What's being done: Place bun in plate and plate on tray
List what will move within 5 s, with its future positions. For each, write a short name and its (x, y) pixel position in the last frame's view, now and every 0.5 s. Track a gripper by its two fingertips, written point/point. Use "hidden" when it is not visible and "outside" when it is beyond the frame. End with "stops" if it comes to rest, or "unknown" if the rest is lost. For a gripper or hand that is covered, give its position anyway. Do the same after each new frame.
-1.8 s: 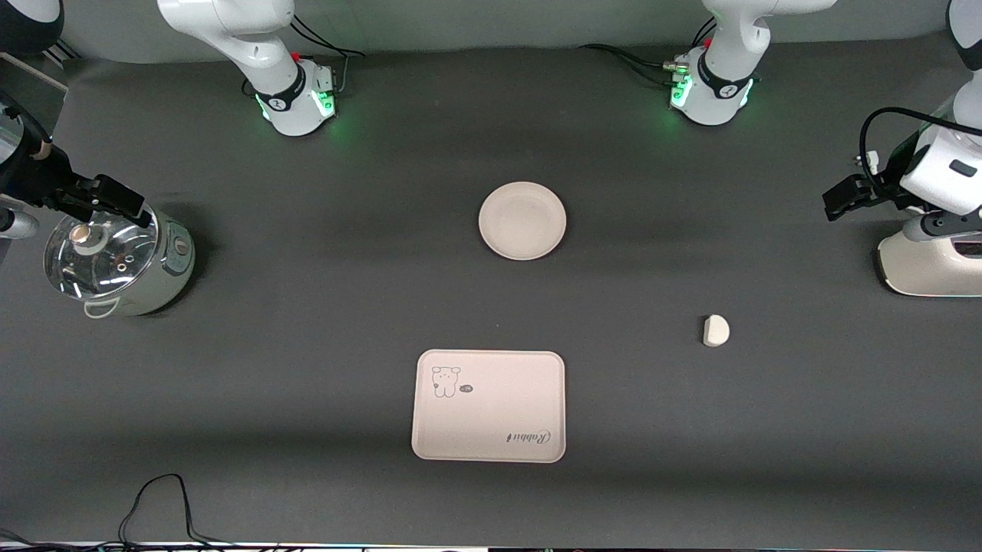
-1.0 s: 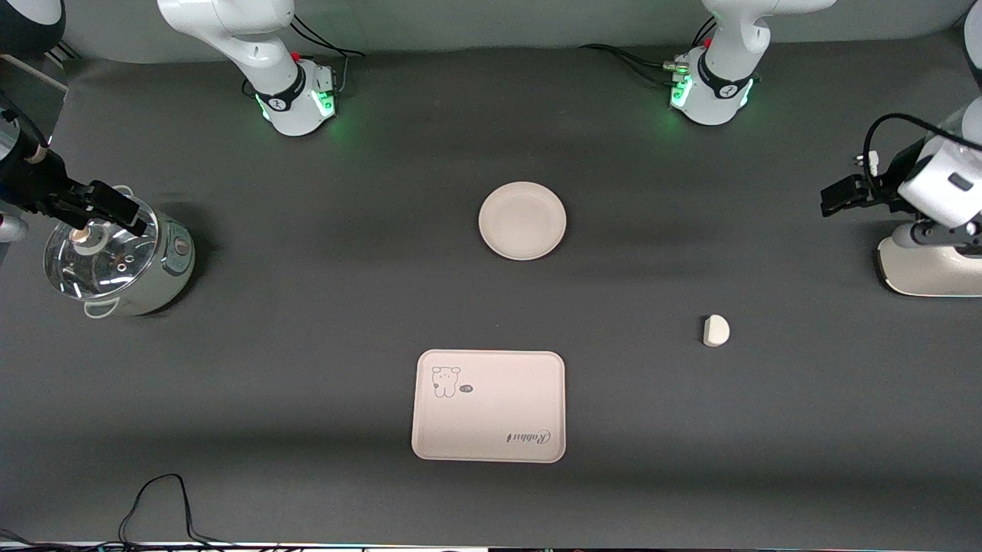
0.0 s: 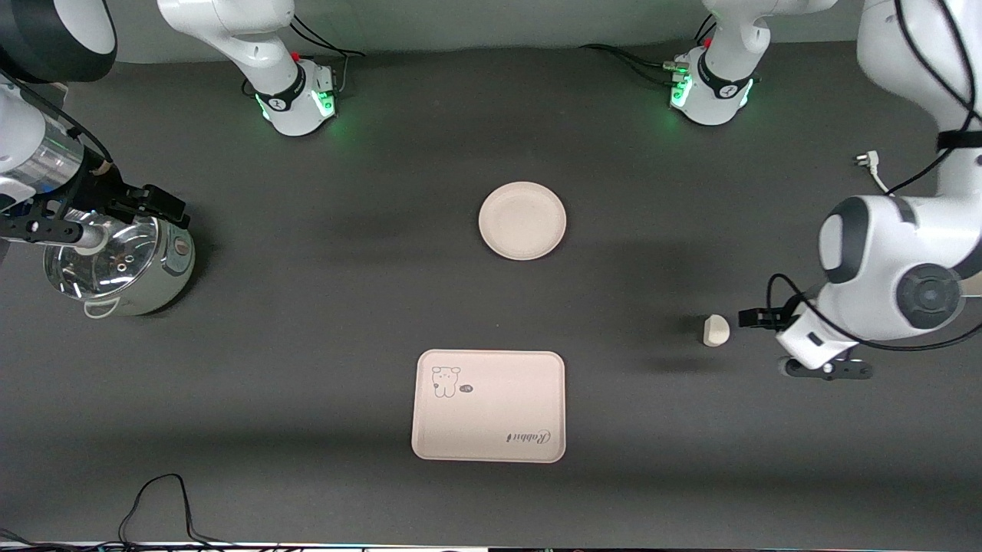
small white bun: (715, 330) (715, 330) (715, 330) (715, 330) (715, 330) hidden hidden hidden hidden hidden (517, 222)
robot's left gripper: (747, 322)/(796, 323) (711, 323)/(755, 327) (698, 322)/(739, 328) (705, 325)/(726, 329) (710, 330)/(724, 332) (708, 303)/(724, 305) (603, 257)/(620, 257) (525, 249)/(539, 247) (512, 219)/(525, 218) (507, 216)/(532, 213) (520, 243)/(561, 234)
robot's right gripper: (134, 219)/(185, 224) (160, 221)/(210, 224) (178, 225)/(227, 228) (194, 234)/(243, 236) (212, 233)/(261, 233) (232, 242)/(281, 240) (286, 263)/(332, 264) (303, 266)/(347, 269) (310, 272)/(353, 276) (313, 273)/(356, 277) (329, 280)/(371, 284)

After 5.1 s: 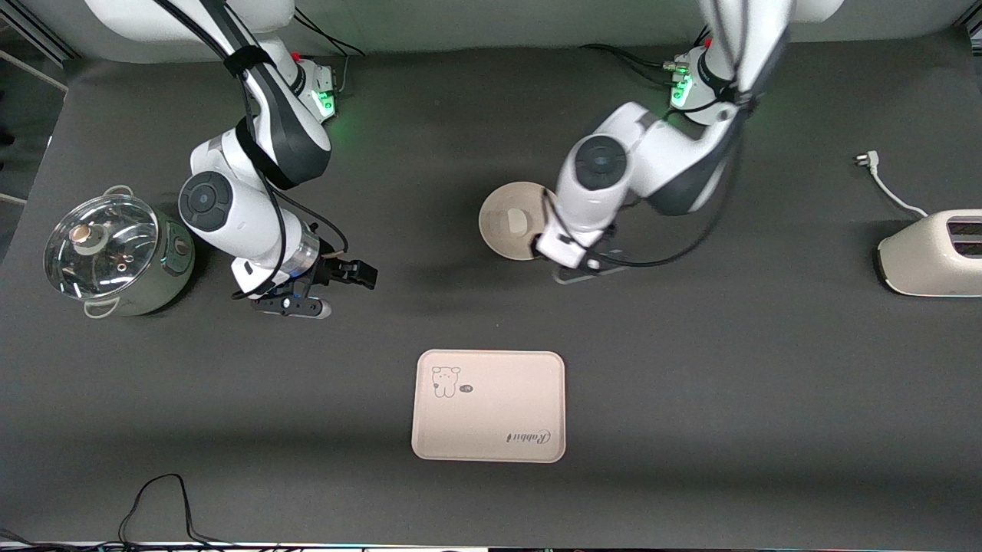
small white bun: (517, 222) (517, 222) (517, 222) (517, 222) (517, 222) (517, 222) (520, 225) (523, 243) (504, 293) (470, 374) (474, 426)
round cream plate: (522, 221) (522, 221) (522, 221) (522, 221) (522, 221) (522, 221) (524, 224) (528, 242) (509, 293) (476, 375) (481, 429)
robot's left gripper: (544, 255)/(587, 244) (713, 274)/(765, 264) (831, 260)/(887, 251) (818, 253)/(877, 246) (809, 254)/(871, 248) stops
robot's right gripper: (329, 281)/(371, 284) (352, 274)/(395, 276) (435, 250)/(476, 249) (450, 241)/(488, 242) (459, 225)/(495, 225) (469, 223)/(490, 223) (481, 224)/(485, 224) (485, 234)/(487, 234) (460, 281)/(462, 282) (423, 372)/(425, 372) (433, 415)/(435, 415)

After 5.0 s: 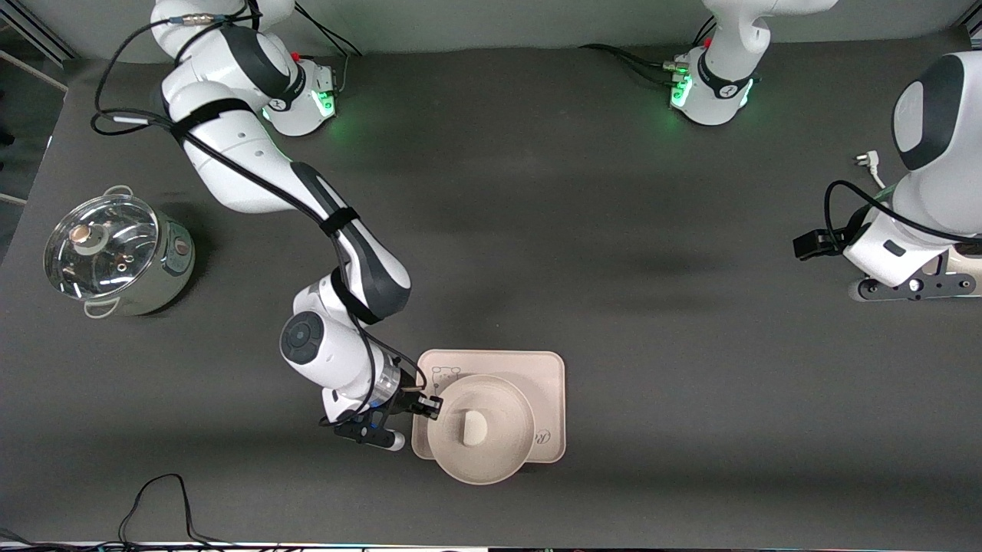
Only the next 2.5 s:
small white bun: (474, 426) (482, 424) (494, 417) stops
round cream plate: (480, 429) (488, 426) (500, 419) (506, 412) stops
robot's left gripper: (804, 255)/(864, 250) (803, 255)/(864, 250) (803, 255)/(864, 250) (804, 255)/(864, 250) (799, 230)/(861, 224) (828, 202)/(894, 191)
robot's right gripper: (433, 414)/(435, 415) (441, 413)/(443, 413) (449, 403)/(461, 406) (407, 414)/(450, 419) (291, 382)/(340, 391) (143, 284)/(197, 293)

